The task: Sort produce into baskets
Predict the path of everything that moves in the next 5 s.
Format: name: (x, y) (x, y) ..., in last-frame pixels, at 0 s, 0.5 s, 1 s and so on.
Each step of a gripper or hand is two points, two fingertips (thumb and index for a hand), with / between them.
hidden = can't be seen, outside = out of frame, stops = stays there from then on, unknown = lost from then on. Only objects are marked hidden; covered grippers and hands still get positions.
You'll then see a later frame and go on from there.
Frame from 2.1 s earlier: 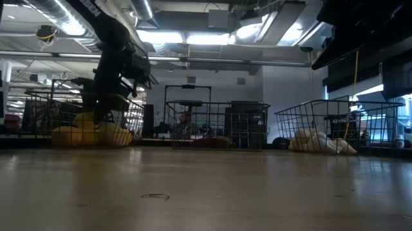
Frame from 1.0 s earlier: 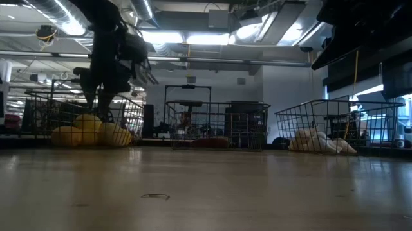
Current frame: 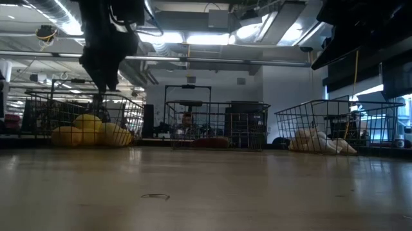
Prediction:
robot's left gripper: (104, 93)/(112, 90) (101, 88)/(106, 83) (92, 79)/(91, 68) (57, 68)/(52, 48) (21, 59)/(5, 32) outside outside outside outside outside outside

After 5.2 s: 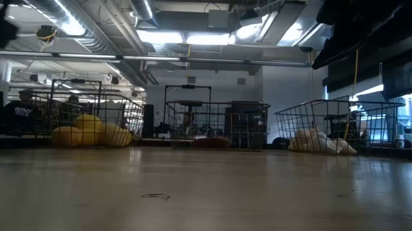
white garlic bulb: hidden hidden hidden (234, 47) (240, 40) (247, 32) (258, 28) (274, 28) (291, 51) (305, 87) (313, 113)
robot's left gripper: outside (52, 101)/(36, 95) (192, 69)/(192, 64) (239, 32)/(244, 24) (248, 25)/(255, 14) (248, 27)/(255, 18) (247, 29)/(256, 15) (238, 34)/(251, 15) (235, 42)/(248, 24) (234, 44)/(246, 27) (234, 45)/(246, 28)
robot's right gripper: (315, 63)/(313, 68) (310, 52)/(306, 63) (304, 37)/(297, 53) (292, 46)/(281, 63) (258, 38)/(250, 51) (253, 50)/(252, 51) (253, 51)/(252, 51) (270, 46)/(270, 47) (292, 68)/(292, 68) (310, 97)/(311, 97) (320, 125)/(321, 125)

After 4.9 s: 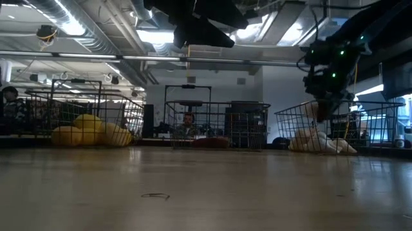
white garlic bulb: (312, 110) (315, 121) (316, 130) (318, 140) stops
robot's left gripper: (234, 44)/(246, 27) (234, 45)/(246, 28) (234, 45)/(246, 28) (228, 33)/(238, 15) (140, 53)/(131, 26) (13, 42)/outside outside outside outside outside outside
robot's right gripper: (318, 121)/(319, 121) (324, 135)/(325, 134) (325, 136)/(329, 136) (310, 103)/(315, 105) (291, 55)/(291, 61) (287, 45)/(285, 52) stops

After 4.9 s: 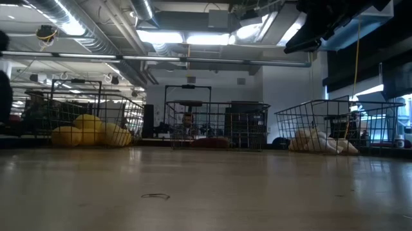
dark red sweet potato: hidden hidden hidden hidden (106, 74) (195, 27) (219, 21) (228, 25) (236, 30) (242, 35) (237, 37)
hand on the left: outside outside outside outside outside outside outside outside outside (259, 111)/(262, 116) (191, 117)/(189, 123)
hand on the right: outside outside outside outside outside outside outside outside outside (270, 107)/(267, 112) (258, 102)/(256, 107)
robot's left gripper: outside outside outside outside (98, 81)/(88, 76) (204, 24)/(205, 16) (224, 22)/(228, 15) (227, 27)/(232, 21) (241, 36)/(246, 31) (243, 40)/(249, 35) (237, 43)/(243, 39)
robot's right gripper: (287, 46)/(285, 51) (290, 49)/(288, 55) (291, 50)/(288, 56) (290, 50)/(288, 56) (293, 41)/(290, 50) (286, 17)/(278, 39) (274, 5)/(261, 27) (258, 5)/(247, 25) (261, 7)/(249, 27) (264, 18)/(251, 38) (265, 11)/(251, 32)

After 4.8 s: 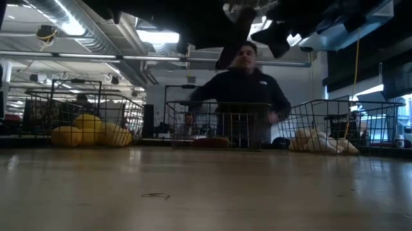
dark red sweet potato: (237, 38) (237, 36) (237, 30) (237, 27) (236, 27) (237, 33) (242, 52) (239, 77) (234, 103) (226, 128) (216, 143)
hand on the left: (191, 117)/(189, 123) outside outside outside outside (239, 110)/(241, 116) outside outside outside outside (211, 129)/(209, 134)
hand on the right: (272, 114)/(269, 119) (238, 83)/(236, 88) (234, 60)/(229, 65) (229, 65)/(225, 69) (225, 64)/(220, 67) (252, 105)/(249, 110) (261, 94)/(257, 98) outside outside outside outside
robot's left gripper: (238, 43)/(244, 38) (238, 42)/(244, 38) (240, 33)/(245, 29) (240, 31)/(246, 26) (241, 29)/(247, 23) (220, 37)/(228, 28) (210, 53)/(216, 48) stops
robot's right gripper: (267, 16)/(253, 37) (262, 1)/(248, 23) (262, 25)/(251, 43) (246, 1)/(236, 20) (240, 8)/(237, 14) (237, 21)/(235, 25) (240, 41)/(242, 41) (231, 86)/(232, 86) (228, 120)/(230, 119) (227, 120)/(229, 120) (226, 108)/(230, 108)

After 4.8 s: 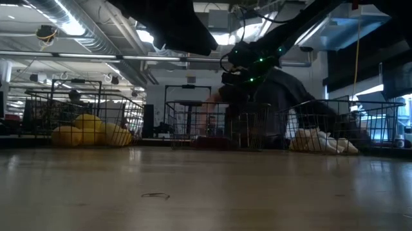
hand on the left: (203, 132)/(200, 137) (223, 126)/(224, 131) (176, 130)/(171, 135) (218, 132)/(218, 138) (239, 130)/(238, 136) (237, 137)/(235, 142) (237, 139)/(234, 144) (242, 135)/(240, 140) (251, 128)/(249, 135) outside outside
hand on the right: outside (266, 103)/(262, 108) (291, 75)/(296, 78) (277, 132)/(276, 139) (309, 130)/(310, 136) (311, 131)/(312, 137) (314, 132)/(315, 138) (314, 132)/(316, 138) (316, 133)/(317, 139) outside outside
robot's left gripper: (210, 53)/(217, 48) (211, 54)/(217, 48) (210, 54)/(217, 48) (209, 56)/(215, 52) (209, 56)/(215, 51) (209, 56)/(215, 51) (209, 55)/(215, 51) (209, 56)/(215, 51) (213, 39)/(219, 33) (187, 44)/(195, 36) (152, 68)/(162, 69)
robot's right gripper: (226, 119)/(230, 118) (224, 89)/(227, 90) (222, 70)/(225, 72) (231, 56)/(231, 59) (251, 55)/(248, 60) (267, 79)/(262, 81) (280, 85)/(271, 88) (264, 89)/(259, 94) (261, 93)/(257, 97) (257, 89)/(253, 94) (257, 88)/(253, 94)

